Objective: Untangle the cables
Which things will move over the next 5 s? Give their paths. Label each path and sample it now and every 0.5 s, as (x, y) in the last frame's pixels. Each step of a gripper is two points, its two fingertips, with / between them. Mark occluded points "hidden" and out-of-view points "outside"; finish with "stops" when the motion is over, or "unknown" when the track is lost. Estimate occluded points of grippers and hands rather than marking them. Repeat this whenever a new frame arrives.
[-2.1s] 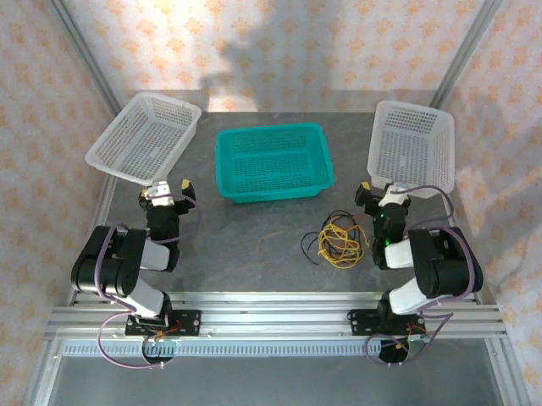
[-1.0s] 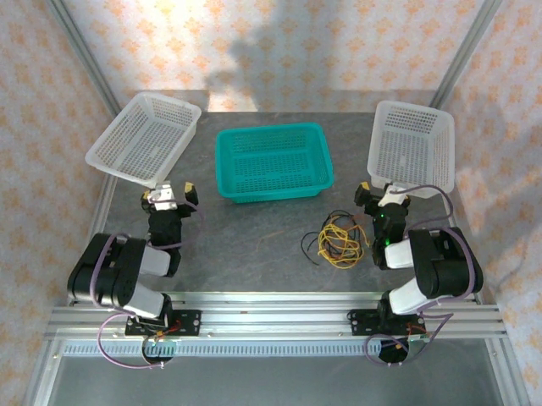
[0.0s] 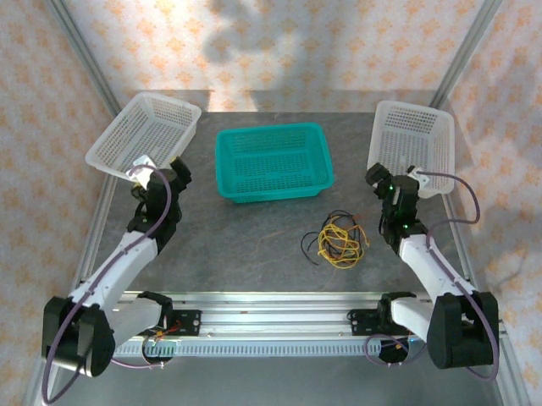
white plastic basket: (145, 139) (145, 139) (145, 139) (145, 139) (145, 139) (153, 139) (164, 140) (168, 141) (182, 143) (204, 144) (213, 144)
teal plastic basket: (274, 162) (274, 162) (274, 162) (274, 162) (274, 162) (281, 159) (295, 154) (299, 144) (296, 138) stops
robot's left gripper: (144, 180)/(172, 162) (149, 155)/(178, 142) (150, 144)/(178, 133) (150, 149)/(176, 138) (151, 149)/(177, 140) (162, 149)/(186, 140) (175, 152)/(199, 143) (189, 162)/(212, 154) (208, 160)/(230, 153) (246, 144)/(269, 139) (243, 132)/(267, 125)
robot's right gripper: (380, 168)/(402, 186) (313, 172)/(341, 173) (273, 182)/(297, 164) (269, 194)/(285, 173) (271, 199)/(282, 182) (274, 195)/(278, 189) (271, 177)/(273, 174) (263, 156)/(266, 155) (260, 136)/(273, 137) (323, 122)/(340, 128) (383, 126)/(402, 139)

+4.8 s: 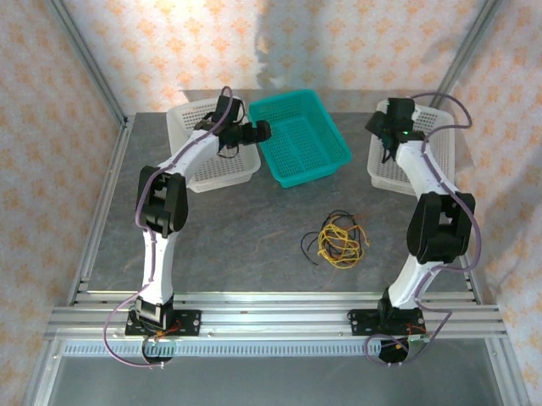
white plastic basket: (213, 144) (215, 143) (223, 142) (227, 141) (219, 135) (214, 135) stops
white plastic basket: (412, 149) (412, 149) (400, 143) (390, 138) (385, 150) (378, 148) (375, 142) stops
robot's left gripper: (243, 139)/(266, 133) (245, 139)/(269, 133) (257, 138)/(278, 132) (261, 139)/(283, 134) (254, 136)/(276, 132) (249, 136)/(271, 132) (246, 134)/(269, 130) (234, 134)/(259, 128) (244, 175)/(272, 176) (265, 203)/(292, 206) (266, 202)/(292, 203)
robot's right gripper: (376, 123)/(397, 136) (366, 130)/(386, 143) (344, 126)/(362, 137) (332, 128)/(350, 136) (326, 142)/(344, 150) (320, 136)/(339, 145) (317, 124)/(338, 134) (333, 120)/(360, 130) (333, 183)/(358, 189) (347, 219)/(374, 234) (341, 226)/(365, 242)

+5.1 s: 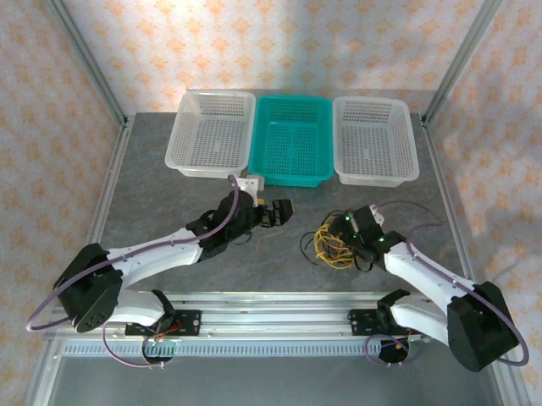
yellow cable: (337, 242) (296, 238) (267, 230) (267, 230) (267, 230) (267, 230) (271, 226) (274, 218) (285, 202) (314, 177) (354, 156)
yellow cable: (335, 247) (294, 241) (263, 233) (263, 233) (263, 233) (264, 232) (267, 229) (270, 225) stops
yellow cable: (334, 240) (292, 235) (263, 227) (263, 227) (263, 227) (264, 226) (267, 222) (270, 218) stops
black cable: (329, 237) (292, 231) (264, 223) (265, 223) (266, 223) (268, 223) (273, 223) (279, 222) (282, 221) (284, 218) (285, 217)
thin red cable: (340, 237) (300, 234) (273, 230) (273, 230) (273, 230) (275, 230) (280, 228) (287, 225) (288, 222) (288, 218) (286, 216)
robot's left gripper: (264, 201)/(289, 202) (242, 196)/(267, 194) (232, 202)/(258, 198) (239, 212)/(266, 211) (242, 214)/(269, 214) (239, 217)/(267, 218) (234, 219)/(262, 220) (230, 220)/(258, 221) stops
robot's right gripper: (337, 228)/(359, 244) (302, 222)/(314, 233) (282, 210)/(298, 219) (291, 217)/(303, 220) (282, 223)/(294, 226) (287, 224)/(289, 224) (293, 207)/(293, 207) (307, 192)/(307, 192) (326, 174)/(326, 174) (355, 158)/(355, 158) (397, 152)/(397, 152)

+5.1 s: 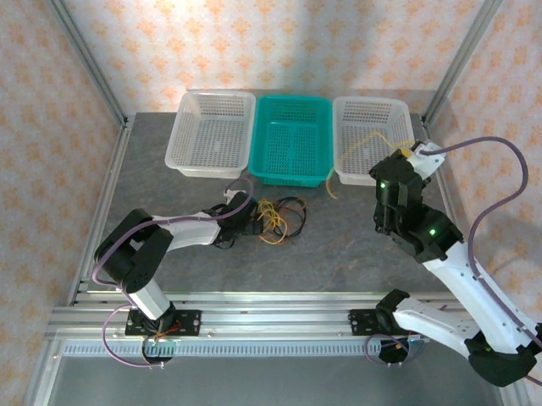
yellow cable: (362, 151) (366, 142) (357, 135) (364, 135) (371, 135) stops
yellow cable: (271, 224) (270, 224) (258, 223) (258, 223) (258, 222) (258, 222) (258, 222) (258, 221) (258, 219) (257, 218) (259, 214)
robot's left gripper: (227, 223)/(255, 222) (227, 221)/(256, 221) (233, 198)/(262, 195) (243, 188)/(270, 184) (243, 190)/(269, 186) (244, 191)/(270, 187) (243, 193)/(269, 187) (245, 191)/(270, 185) (244, 184)/(267, 175) stops
robot's right gripper: (404, 152)/(404, 152) (390, 143)/(390, 143) (396, 131)/(396, 131) (415, 118)/(415, 118) (410, 112)/(410, 112) (384, 126)/(389, 130) (386, 109)/(407, 125) (379, 119)/(400, 132) (306, 183)/(323, 184) (272, 222)/(290, 221) (281, 219)/(286, 219)

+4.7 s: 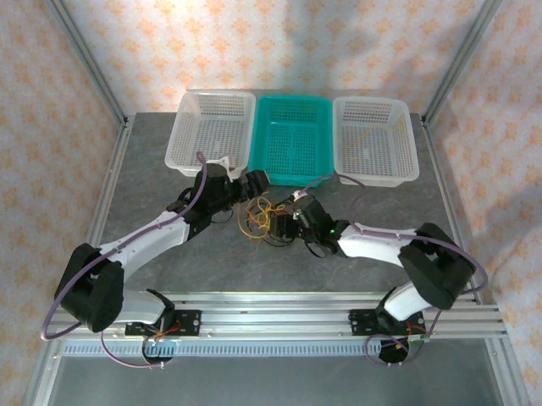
yellow cable: (257, 218) (261, 211) (265, 222) (270, 224) (273, 222) (274, 222) (270, 221) (257, 209) (211, 202) (178, 185) (208, 176)
yellow cable: (266, 214) (274, 211) (275, 211) (278, 209) (280, 208) (280, 208) (282, 207) (290, 202) (292, 206) (294, 209) (298, 213)
black cable: (279, 222) (276, 222) (276, 221) (278, 220) (279, 220) (279, 220) (279, 220) (285, 219) (288, 220) stops
thin red cable: (276, 220) (276, 220) (277, 220) (279, 220) (280, 220) (280, 220) (282, 220) (290, 219) (291, 218) stops
robot's left gripper: (244, 187)/(266, 177) (229, 183)/(251, 172) (195, 168)/(221, 157) (217, 211)/(243, 206) (233, 222)/(256, 221) (241, 233)/(256, 235) (234, 217)/(234, 217) (193, 200)/(193, 200) (138, 187)/(138, 187) (90, 172)/(90, 172) (132, 138)/(132, 138)
robot's right gripper: (273, 223)/(289, 223) (285, 218)/(285, 218) (288, 217)/(288, 217) (290, 212)/(290, 212) (293, 212)/(293, 212) (293, 212)/(293, 212) (295, 212)/(295, 212) (305, 210)/(305, 210) (306, 210)/(306, 210) (308, 211)/(308, 211) (308, 187)/(331, 190)

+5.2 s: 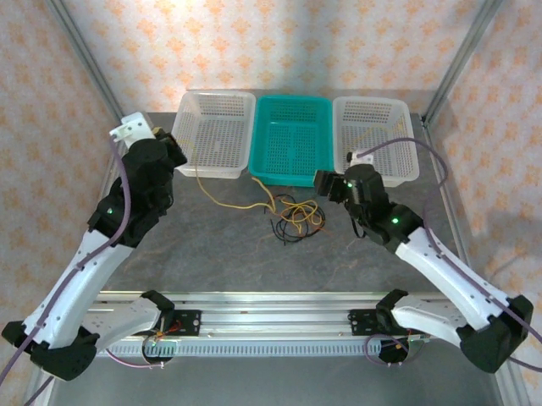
yellow cable: (224, 186) (257, 155) (255, 164) (260, 162) (258, 163) (258, 169) (258, 169) (258, 167) (254, 172) (250, 176) (238, 196)
robot's left gripper: (155, 131)/(156, 131) (193, 108)/(193, 108) (203, 100)/(203, 100) (205, 100)/(205, 100) (205, 102)/(205, 102) (206, 107)/(206, 107) stops
robot's right gripper: (322, 173)/(348, 176) (312, 173)/(341, 155) (295, 189)/(311, 166) (303, 187)/(321, 165) (305, 184)/(326, 160) (291, 194)/(306, 171) (296, 189)/(302, 179) (300, 188)/(300, 188) (305, 181)/(305, 181) (276, 206)/(291, 181) (248, 225)/(261, 201)

